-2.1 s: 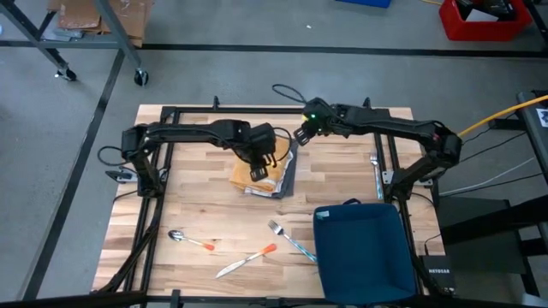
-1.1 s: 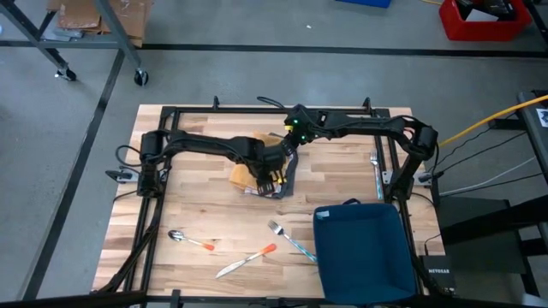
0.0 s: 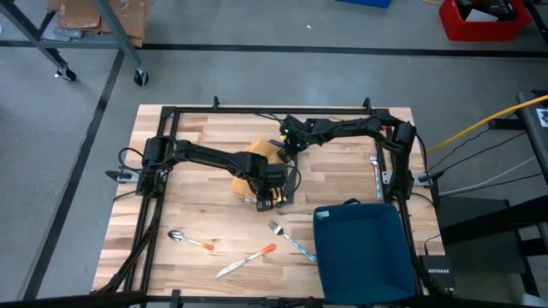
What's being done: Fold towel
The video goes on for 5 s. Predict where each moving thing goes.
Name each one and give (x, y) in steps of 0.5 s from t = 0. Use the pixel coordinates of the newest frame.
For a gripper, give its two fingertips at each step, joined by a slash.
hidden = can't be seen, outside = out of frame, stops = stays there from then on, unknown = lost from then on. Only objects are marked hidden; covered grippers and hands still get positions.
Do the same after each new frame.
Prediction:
robot's left gripper: (268, 190)/(269, 196) (268, 187)/(269, 193) (250, 183)/(250, 190) (241, 182)/(242, 189) (234, 157)/(238, 163) (241, 168)/(245, 173) (241, 173)/(246, 177) (240, 173)/(245, 178) (241, 177)/(246, 181) (241, 185)/(245, 189) (251, 188)/(255, 192)
robot's right gripper: (287, 150)/(292, 145) (274, 140)/(278, 136) (270, 136)/(275, 133) (267, 142)/(272, 139) (266, 147)/(270, 143) (259, 146)/(263, 141) (258, 139)/(261, 133) (255, 154)/(258, 148) (257, 155)/(260, 150) (255, 155)/(258, 150) (251, 148)/(254, 143)

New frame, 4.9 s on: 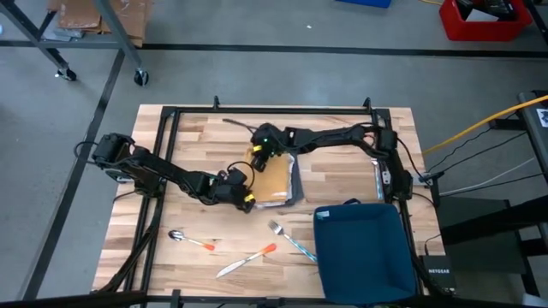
robot's left gripper: (247, 188)/(251, 192) (267, 183)/(270, 188) (268, 167)/(272, 171) (279, 179)/(283, 183) (279, 188)/(283, 192) (280, 191)/(283, 195) (282, 180)/(284, 185) (266, 170)/(269, 176) (255, 160)/(258, 168) (253, 154)/(255, 161) (241, 154)/(244, 160)
robot's right gripper: (252, 153)/(256, 147) (265, 146)/(268, 140) (281, 163)/(283, 156) (281, 155)/(284, 149) (281, 158)/(284, 152) (279, 162)/(282, 156) (265, 149)/(269, 143) (276, 153)/(279, 147) (267, 145)/(270, 139) (272, 143)/(276, 137) (308, 145)/(312, 139)

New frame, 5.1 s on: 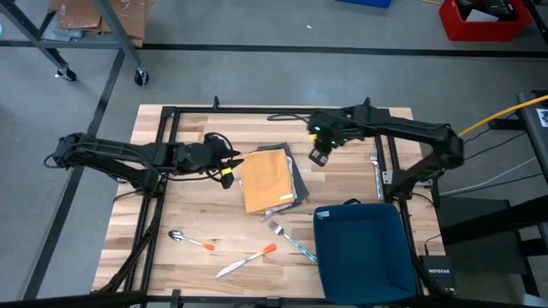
robot's left gripper: (241, 154)/(244, 160) (235, 148)/(240, 151) (240, 161)/(246, 164) (240, 161)/(245, 164) (238, 164)/(243, 166) (232, 178)/(238, 180) (232, 177)/(237, 180) (232, 172)/(236, 176) (231, 174)/(236, 177) (238, 179)/(243, 182) (254, 180)/(259, 183)
robot's right gripper: (316, 146)/(320, 139) (323, 154)/(329, 150) (314, 159)/(320, 155) (312, 161)/(317, 157) (310, 165)/(316, 160) (307, 169)/(311, 165) (301, 166)/(305, 163) (298, 163)/(302, 159) (298, 163)/(302, 160) (299, 169)/(304, 167) (293, 171)/(298, 168)

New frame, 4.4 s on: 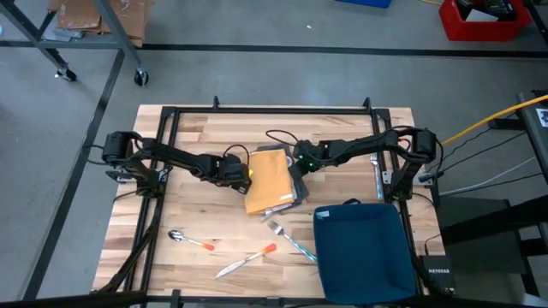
yellow towel: (269, 181) (275, 183) (281, 184) (285, 192) (288, 193) (286, 191) (281, 188) (276, 185) (273, 185) (270, 185) (268, 183)
gray towel: (279, 176) (282, 177) (286, 178) (288, 185) (290, 185) (289, 186) (286, 186) (282, 186) (278, 186) stops
white patterned towel: (271, 182) (277, 184) (283, 185) (287, 192) (289, 194) (287, 193) (283, 191) (278, 189) (275, 188) (272, 188) (270, 187)
robot's left gripper: (233, 178)/(238, 181) (254, 180)/(259, 183) (259, 184)/(264, 186) (270, 188)/(274, 189) (276, 186)/(280, 188) (274, 183)/(278, 185) (272, 175)/(277, 176) (273, 175)/(277, 176) (277, 175)/(277, 175) (273, 172)/(275, 173) (258, 173)/(263, 174)
robot's right gripper: (299, 169)/(304, 166) (293, 170)/(298, 168) (292, 173)/(297, 171) (285, 185)/(289, 183) (280, 187)/(282, 187) (284, 187)/(284, 186) (284, 186)/(284, 186) (282, 186)/(282, 186) (280, 188)/(280, 188) (283, 186)/(283, 186) (287, 188)/(287, 188)

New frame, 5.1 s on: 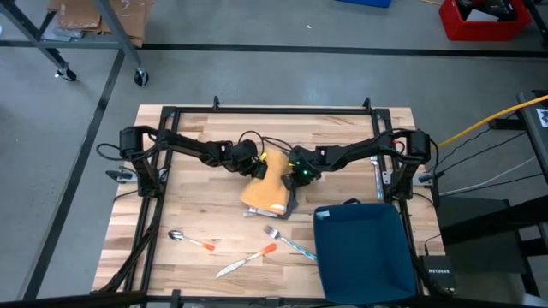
yellow towel: (267, 182) (271, 187) (277, 193) (284, 202) (288, 200) (296, 196) (304, 198) (309, 211) (323, 236) (329, 246) (333, 252)
gray towel: (275, 186) (279, 189) (284, 192) (288, 198) (291, 197) (296, 195) hidden hidden hidden hidden hidden
white patterned towel: (270, 187) (274, 190) (279, 196) (287, 204) (290, 203) (298, 200) (307, 203) (312, 216) (326, 239) (331, 249) (334, 255)
robot's left gripper: (257, 172)/(262, 173) (258, 180)/(260, 180) (271, 190)/(272, 191) (277, 195)/(278, 196) (283, 191)/(283, 191) (289, 183)/(289, 183) (301, 182)/(301, 183) (304, 191)/(304, 192) (320, 213)/(320, 213) (339, 236)/(339, 236) (340, 246)/(340, 246)
robot's right gripper: (289, 188)/(289, 188) (292, 189)/(292, 189) (283, 192)/(283, 191) (279, 198)/(280, 198) (284, 195)/(284, 195) (285, 188)/(285, 188) (287, 187)/(287, 186) (292, 195)/(292, 195) (308, 219)/(308, 219) (329, 235)/(329, 235) (339, 252)/(339, 252)

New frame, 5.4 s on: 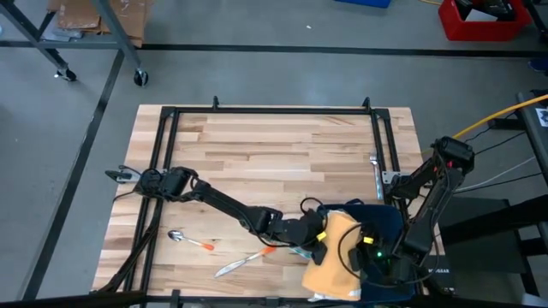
yellow towel: (336, 257) (336, 254) (336, 251) (337, 248) (338, 245) (339, 243) (340, 243) stops
white patterned towel: (337, 259) (337, 256) (337, 253) (337, 249) (337, 246) (338, 244) stops
robot's left gripper: (336, 239)/(336, 239) (334, 230)/(334, 231) (333, 230)/(334, 232) (332, 228)/(335, 234) (328, 223)/(331, 227) (328, 215)/(330, 217) (320, 204)/(321, 206) (311, 207)/(312, 210) (307, 207)/(307, 210) (302, 214)/(303, 217) (297, 231)/(297, 234)
robot's right gripper: (342, 252)/(342, 252) (340, 243)/(340, 243) (346, 241)/(346, 241) (351, 243)/(352, 243) (357, 243)/(358, 243) (360, 245)/(360, 244) (365, 245)/(366, 244) (363, 246)/(369, 243) (371, 248)/(378, 244) (352, 239)/(357, 234) (338, 230)/(343, 226)

